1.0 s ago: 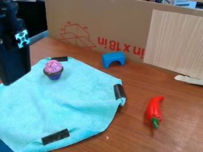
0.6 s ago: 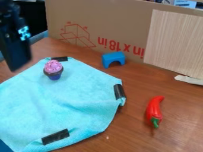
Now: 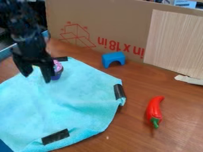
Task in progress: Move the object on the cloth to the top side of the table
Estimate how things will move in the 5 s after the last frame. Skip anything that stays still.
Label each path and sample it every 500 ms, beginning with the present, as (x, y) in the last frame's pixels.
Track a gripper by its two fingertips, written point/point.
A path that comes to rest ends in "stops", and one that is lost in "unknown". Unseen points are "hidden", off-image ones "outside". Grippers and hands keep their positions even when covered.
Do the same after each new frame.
pink frosted toy cupcake: (53, 70) (53, 70) (54, 70) (55, 70) (61, 68) (61, 68) (61, 68) (61, 68) (60, 67) (59, 66) (59, 66)
black robot gripper: (26, 76)/(48, 82) (32, 70)/(54, 75) (37, 71)/(57, 75) (42, 72)/(60, 74) (50, 76)/(56, 77) (49, 68)/(57, 69) (43, 64)/(60, 66) (40, 59)/(61, 62) (41, 60)/(62, 62) (46, 62)/(66, 64) (48, 63)/(66, 64)

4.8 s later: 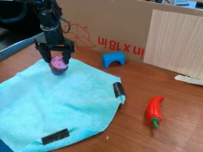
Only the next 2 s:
pink frosted toy cupcake: (58, 65) (63, 65) (84, 60) (108, 63) (129, 71)
black robot gripper: (48, 63)/(66, 64) (53, 62)/(70, 64) (74, 57)/(92, 58) (98, 60)/(116, 62) (120, 68)/(138, 70)

